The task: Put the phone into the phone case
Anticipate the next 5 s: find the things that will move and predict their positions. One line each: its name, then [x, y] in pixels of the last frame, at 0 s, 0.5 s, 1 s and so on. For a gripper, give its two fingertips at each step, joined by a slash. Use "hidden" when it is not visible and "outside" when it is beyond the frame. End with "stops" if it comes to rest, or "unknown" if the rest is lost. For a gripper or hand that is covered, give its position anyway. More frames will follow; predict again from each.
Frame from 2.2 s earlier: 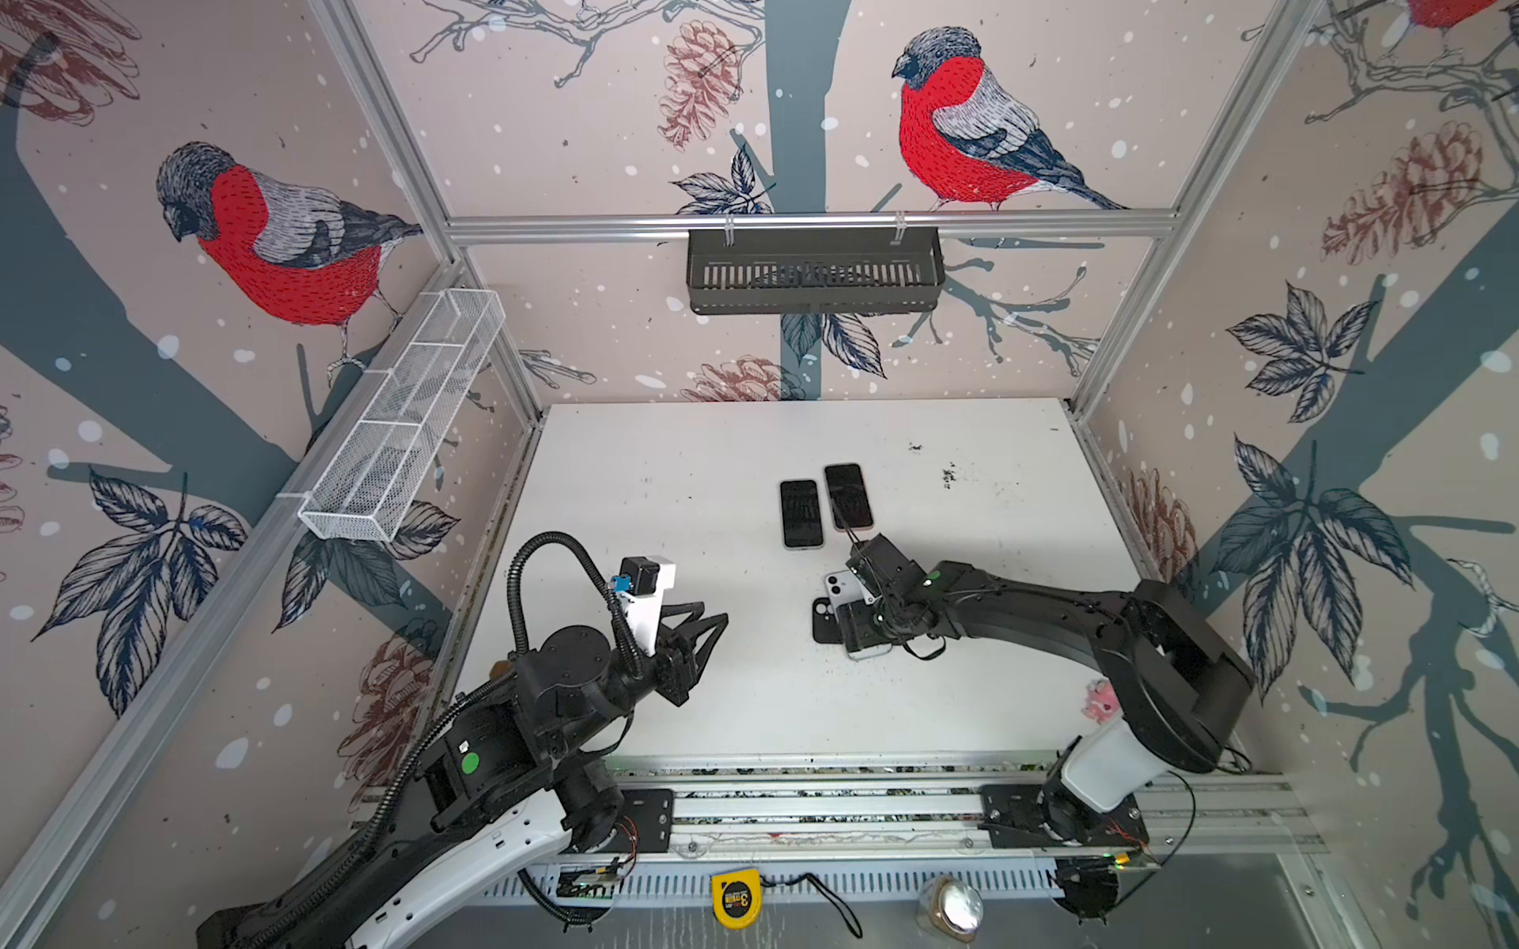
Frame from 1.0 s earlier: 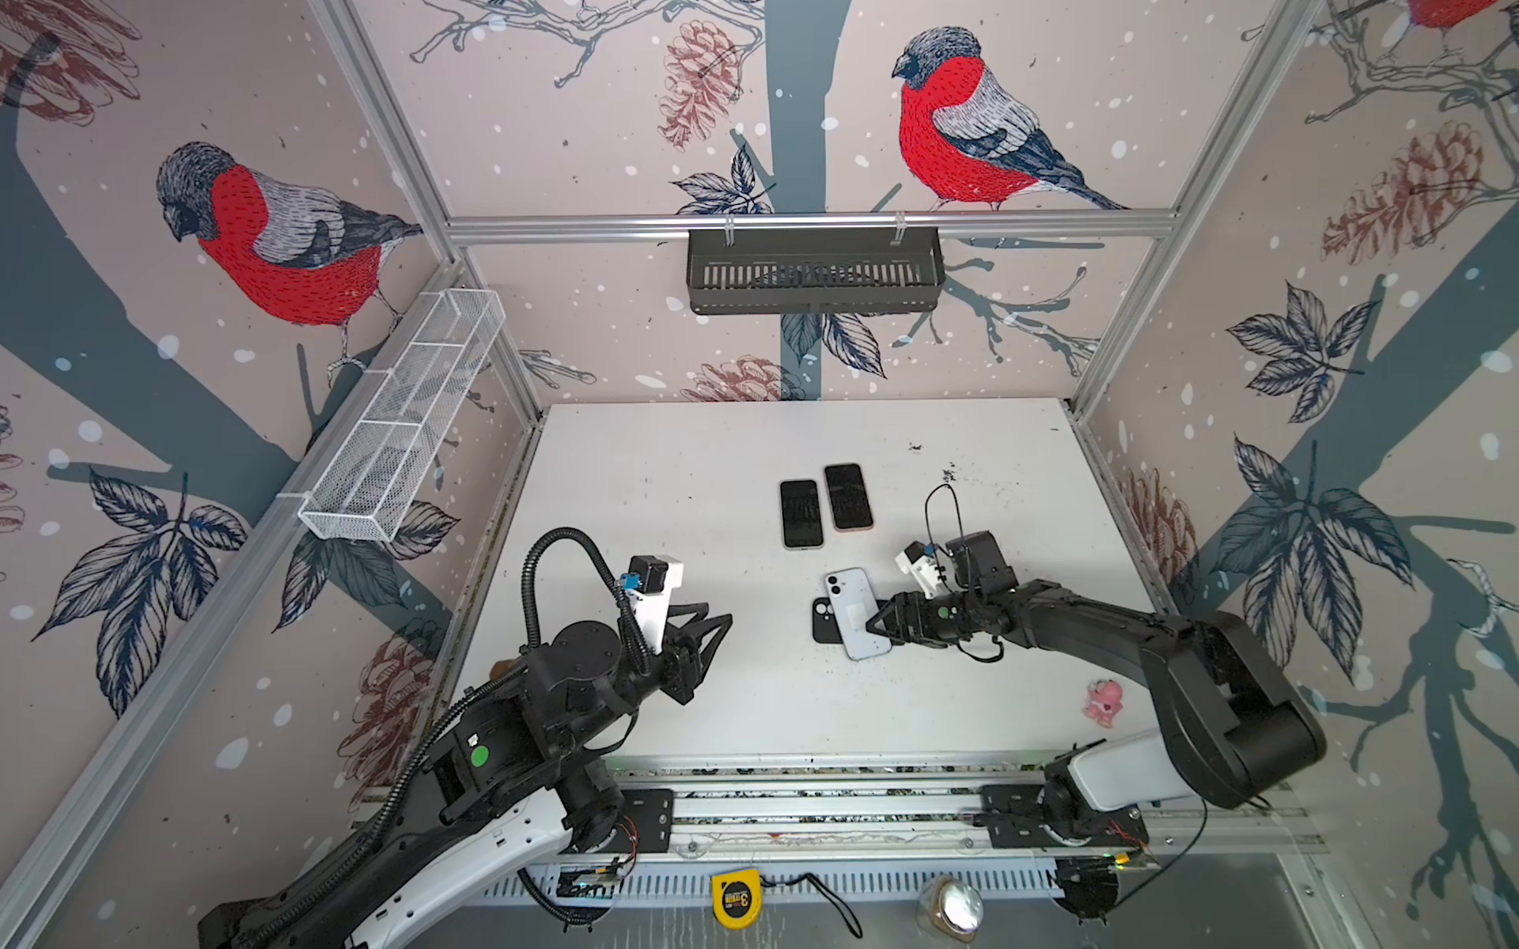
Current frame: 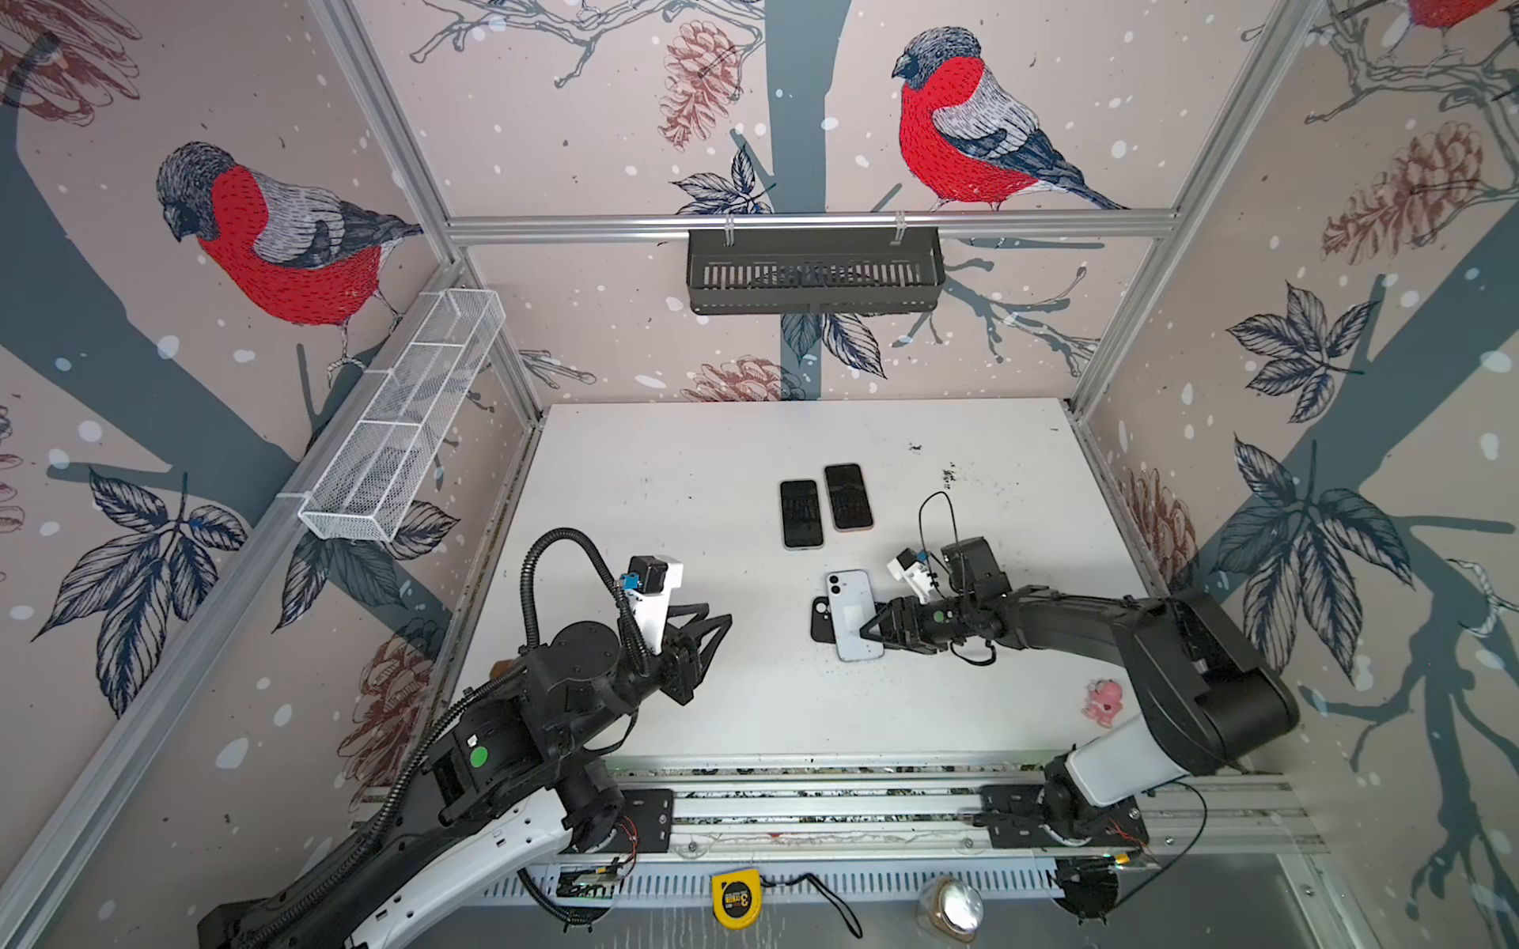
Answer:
white phone with black screen: [854, 614] [851, 615] [845, 609] [849, 604] [857, 600] [852, 593] [837, 590] [826, 590] [821, 593] [815, 597] [811, 567]
robot's left gripper: [710, 607]/[730, 617] [711, 607]/[730, 617] [715, 608]/[736, 618] [722, 608]/[748, 620] [766, 601]/[790, 597] [810, 595]/[828, 576] [798, 592]/[824, 567] [791, 594]/[816, 573] [814, 582]/[814, 581] [793, 576]/[796, 574] [768, 548]/[769, 546]
robot's right gripper: [862, 634]/[878, 639] [862, 638]/[870, 642] [866, 619]/[868, 620] [874, 612]/[876, 612] [880, 610]/[883, 609] [870, 609]/[873, 607] [857, 618]/[860, 615] [847, 627]/[850, 624] [842, 637]/[844, 634] [848, 622]/[892, 588] [877, 572]/[898, 572]

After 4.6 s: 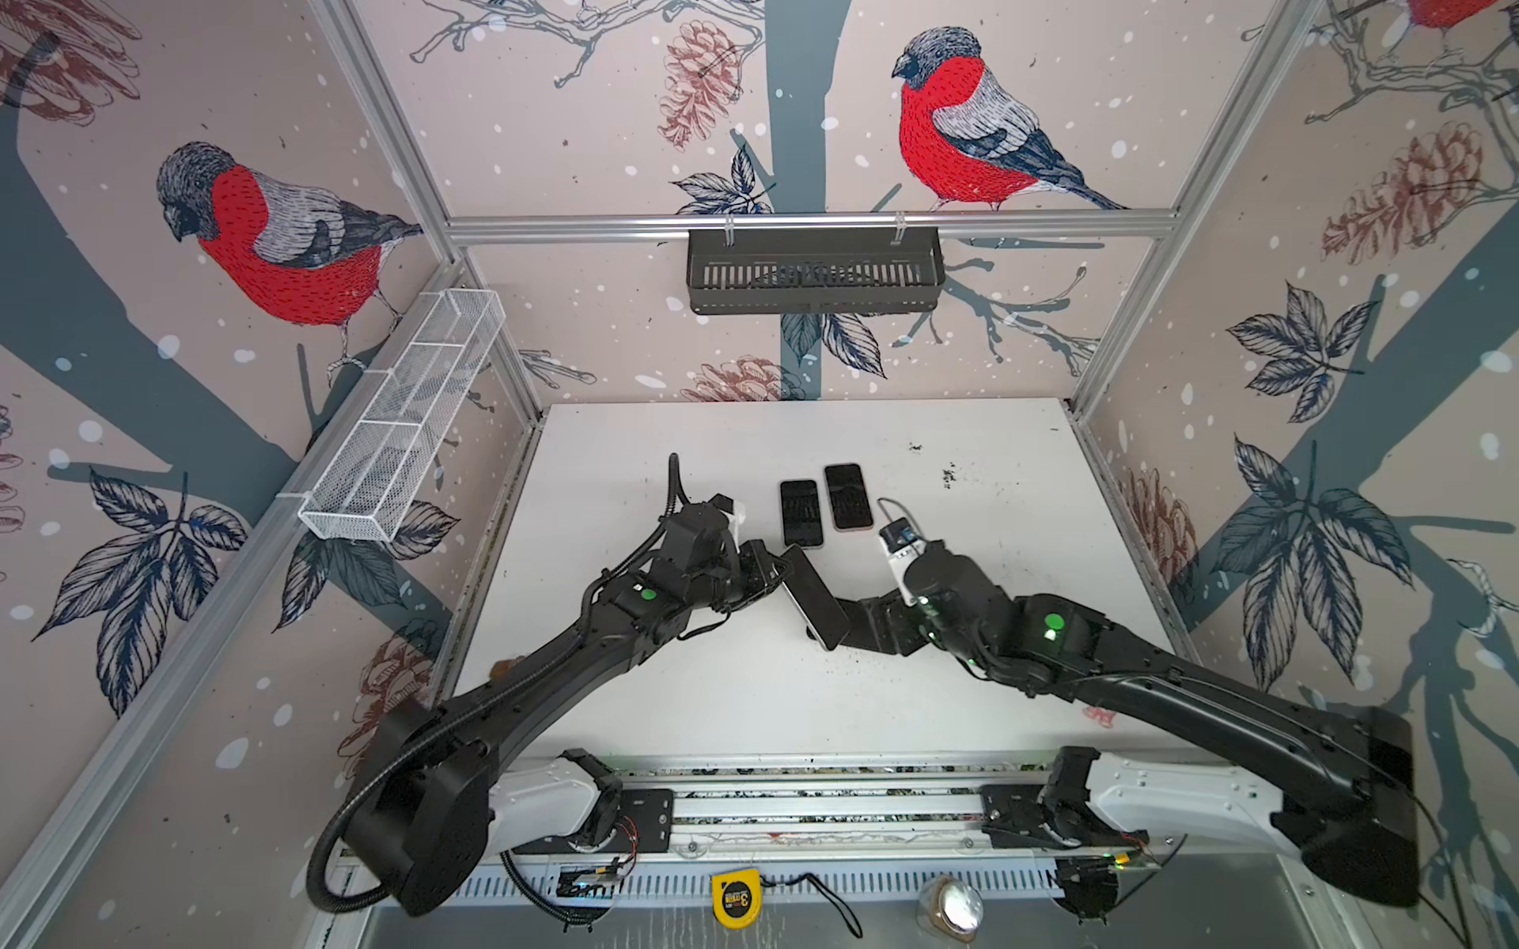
white phone with black screen: [814, 598] [811, 559] [812, 540] [845, 520] [898, 489] [940, 529] [906, 587] [883, 605] [851, 635] [832, 643] [812, 652]
black phone case: [854, 624] [854, 624] [854, 624] [854, 624] [854, 624] [854, 624] [854, 624] [847, 624] [817, 663] stops
robot's left gripper: [788, 569]/[791, 567] [767, 543]/[769, 542] [766, 521]/[766, 520] [779, 527]/[778, 525] [793, 529]/[793, 521] [818, 584]/[831, 584] [805, 609]/[815, 610] [801, 620]/[802, 620] [760, 650]/[762, 650] [731, 646]/[748, 643] [740, 655]/[757, 650]
robot's right gripper: [861, 605]/[906, 580] [871, 578]/[883, 580] [873, 571]/[870, 574] [869, 562]/[866, 564] [898, 534]/[897, 534] [971, 545]/[974, 546] [935, 592]/[937, 593] [910, 614]/[912, 614] [873, 644]/[876, 645] [846, 645]/[848, 645] [836, 650]/[838, 651]

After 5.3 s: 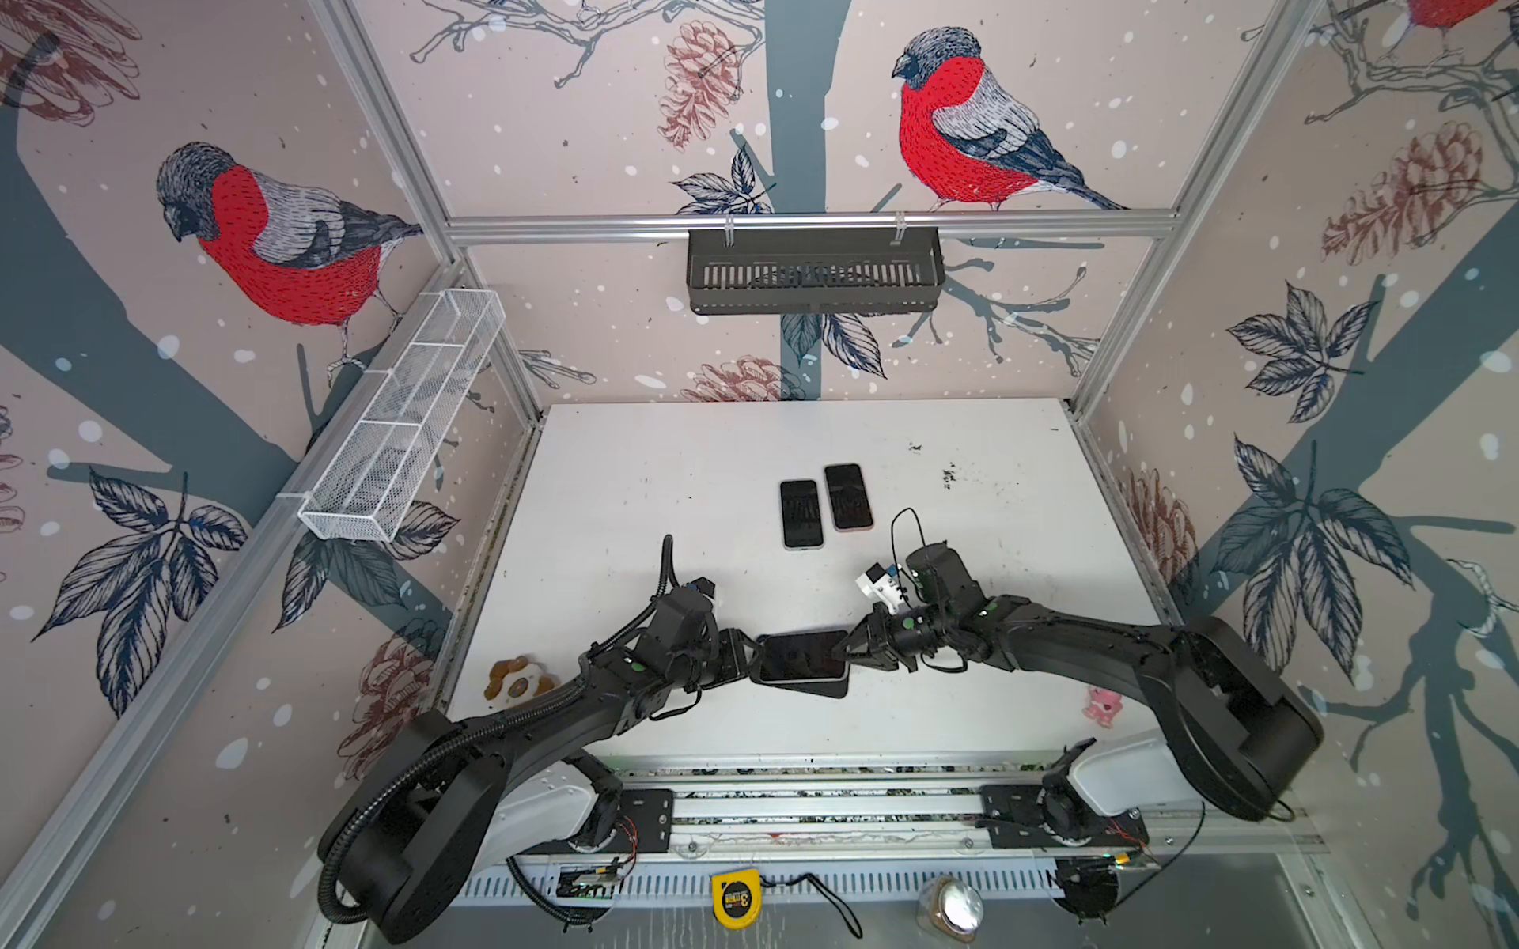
robot's left gripper: [746, 657]/[763, 652] [762, 646]/[777, 642] [745, 642]/[762, 639] [752, 654]/[768, 650] [750, 662]/[764, 657] [748, 669]/[762, 664] [748, 671]/[762, 665] [743, 665]/[758, 660] [743, 687]/[758, 682] stops
robot's right gripper: [834, 654]/[836, 656] [831, 653]/[833, 655] [830, 654]/[833, 655] [829, 662]/[833, 665] [827, 664]/[831, 667] [826, 661]/[830, 665] [816, 638]/[844, 649] [841, 629]/[871, 627] [844, 651]/[860, 649] [843, 654]/[852, 652] [842, 657]/[849, 656]

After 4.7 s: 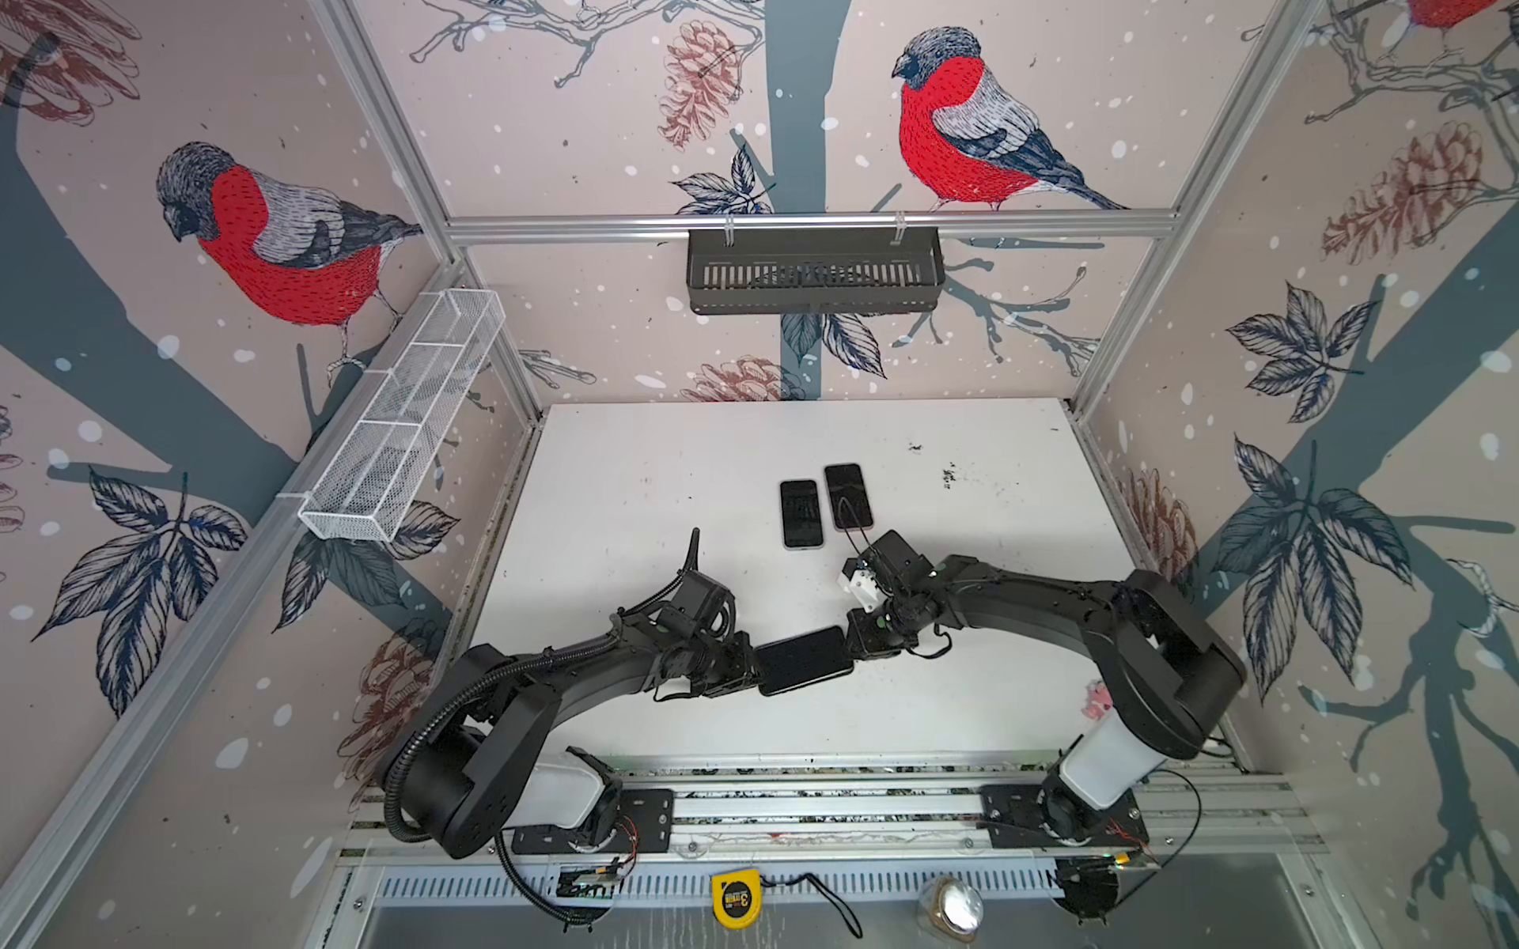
robot's left gripper: [757, 681]/[767, 677] [758, 682]/[764, 679] [754, 674]/[761, 672] [754, 673]/[764, 670] [747, 653]/[765, 651] [765, 685]/[779, 685] [767, 697]/[782, 695] [751, 663]/[767, 660] [741, 650]/[756, 647] stops
robot's right gripper: [843, 656]/[849, 655] [842, 657]/[849, 656] [842, 662]/[848, 660] [846, 652]/[851, 651] [854, 606]/[875, 601] [825, 598]/[850, 595] [811, 624]/[835, 622] [833, 637]/[856, 635] [840, 647]/[848, 645] stops

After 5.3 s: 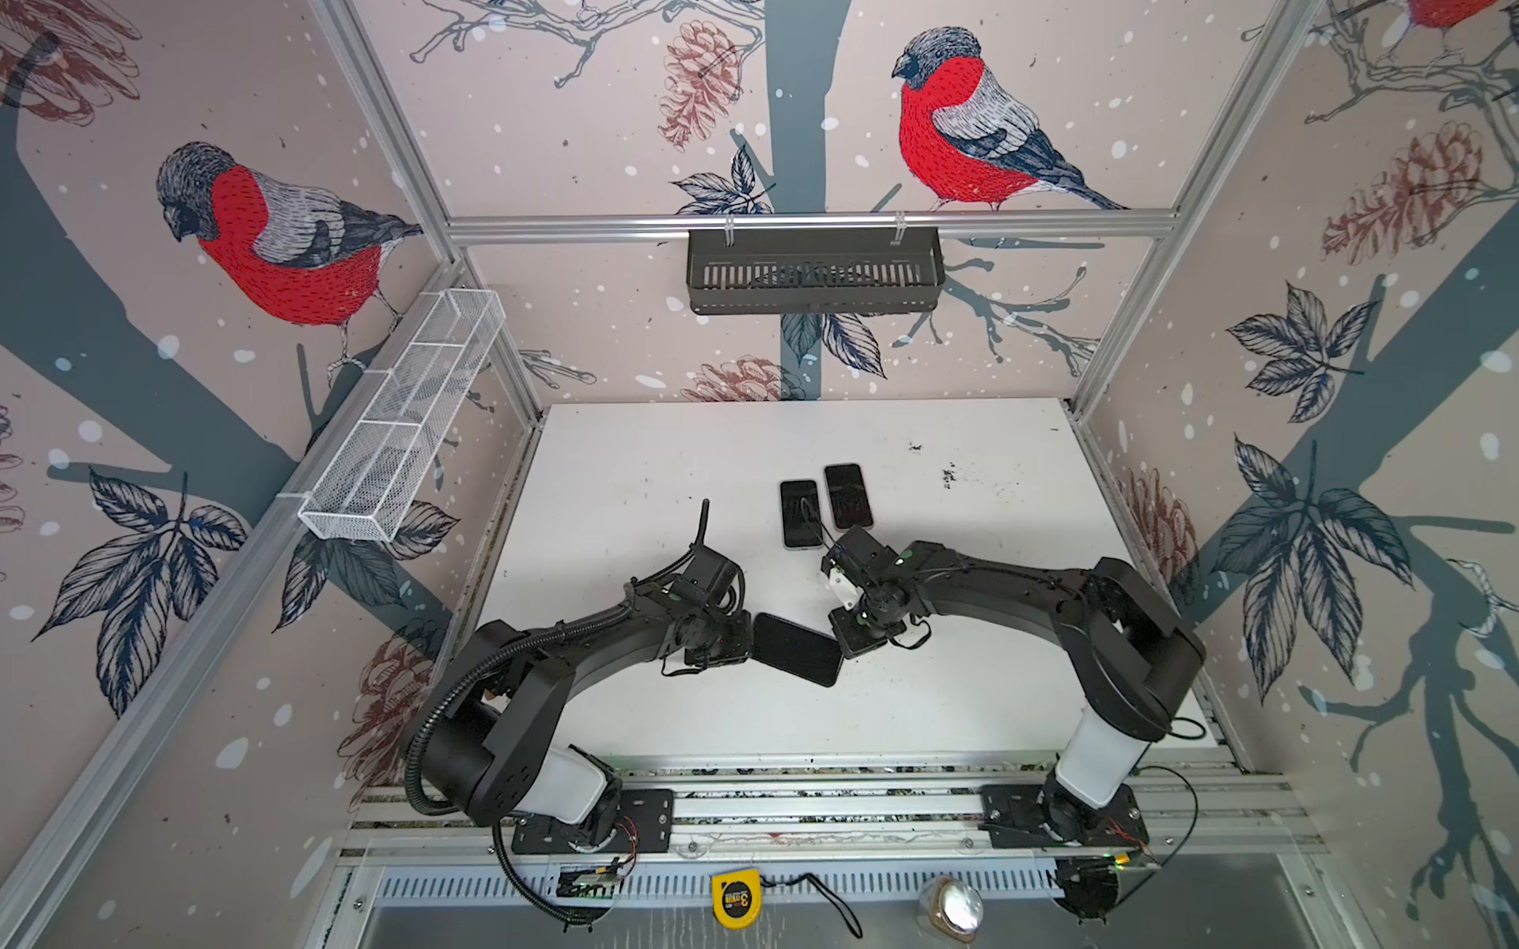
white phone with black screen: [795, 650] [795, 650] [795, 650] [795, 650] [795, 650] [795, 650] [799, 649] [800, 648] [800, 650] [828, 622] [873, 557]
black phone case: [795, 650] [795, 650] [795, 650] [795, 650] [795, 650] [795, 650] [799, 649] [800, 648] [800, 650] [828, 622] [873, 557]
robot's left gripper: [745, 654]/[753, 653] [745, 654]/[753, 652] [744, 648]/[753, 647] [735, 602]/[746, 601] [743, 637]/[755, 636] [745, 652]/[757, 651] [745, 653]/[757, 651] [734, 597]/[747, 597] [659, 572]/[684, 570] [665, 588]/[689, 587] [668, 587]/[692, 587]
robot's right gripper: [844, 654]/[845, 654] [844, 655]/[844, 655] [842, 646]/[843, 645] [833, 627]/[846, 619] [840, 650]/[847, 646] [841, 652]/[846, 649] [843, 641]/[843, 641] [818, 654]/[859, 617] [800, 676]/[832, 635] [819, 640]/[850, 615] [874, 523]/[912, 522]

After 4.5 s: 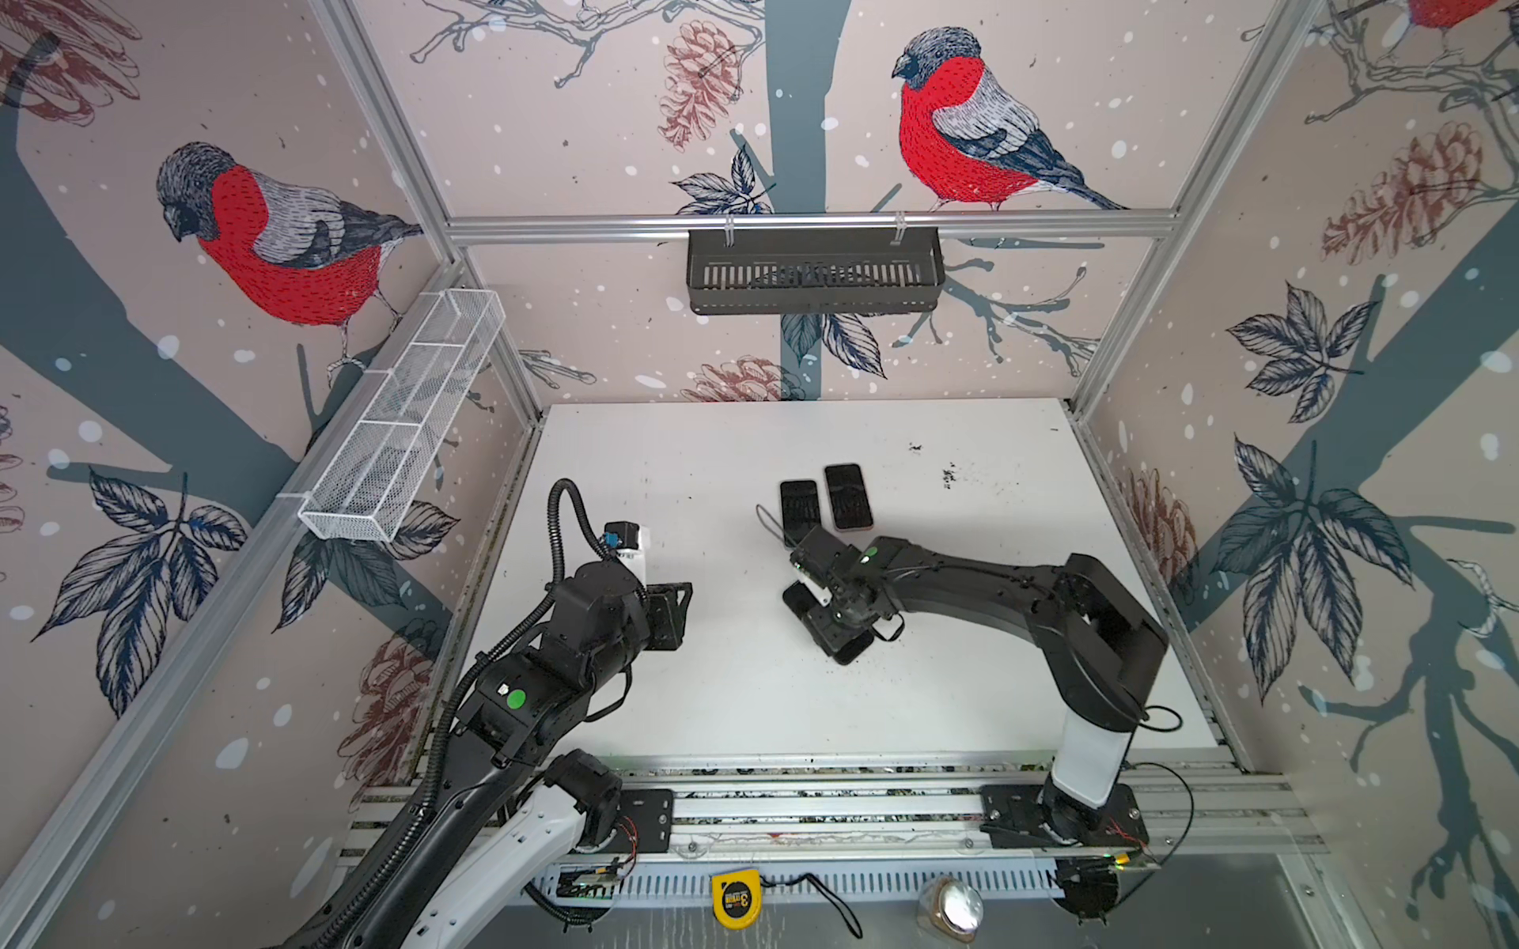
white phone with black screen: [828, 622] [873, 557] [909, 509] stops
black phone case: [828, 622] [873, 557] [909, 509] stops
robot's left gripper: [665, 588]/[689, 587] [669, 587]/[692, 587] [675, 587]/[697, 587] [672, 587]/[708, 588] [660, 584]/[712, 585] [637, 552]/[698, 552] [589, 554]/[651, 539] [572, 571]/[638, 554] [575, 570]/[636, 557] [554, 538]/[612, 519] [569, 541]/[628, 527]
robot's right gripper: [819, 639]/[850, 615] [874, 523]/[912, 522] [890, 519]/[927, 520] [887, 523]/[934, 523] [921, 490]/[974, 494] [1018, 497]/[1084, 511] [1042, 528]/[1114, 543] [1017, 544]/[1088, 554] [1002, 561]/[1066, 570] [1024, 524]/[1086, 543] [1025, 525]/[1087, 544]

